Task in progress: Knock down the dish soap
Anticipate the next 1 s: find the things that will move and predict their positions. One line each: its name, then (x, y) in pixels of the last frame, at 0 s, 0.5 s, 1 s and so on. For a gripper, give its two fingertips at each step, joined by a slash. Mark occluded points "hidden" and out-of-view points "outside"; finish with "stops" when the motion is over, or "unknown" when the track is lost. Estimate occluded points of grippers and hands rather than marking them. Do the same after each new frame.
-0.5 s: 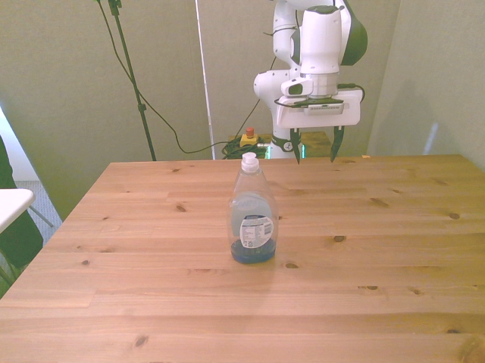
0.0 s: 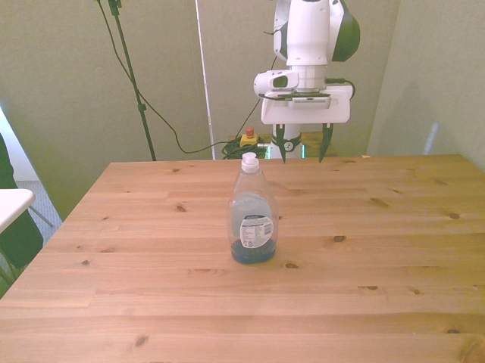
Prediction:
robot gripper: (284, 163)/(320, 163) (249, 175)/(277, 176) (244, 189)/(258, 190)

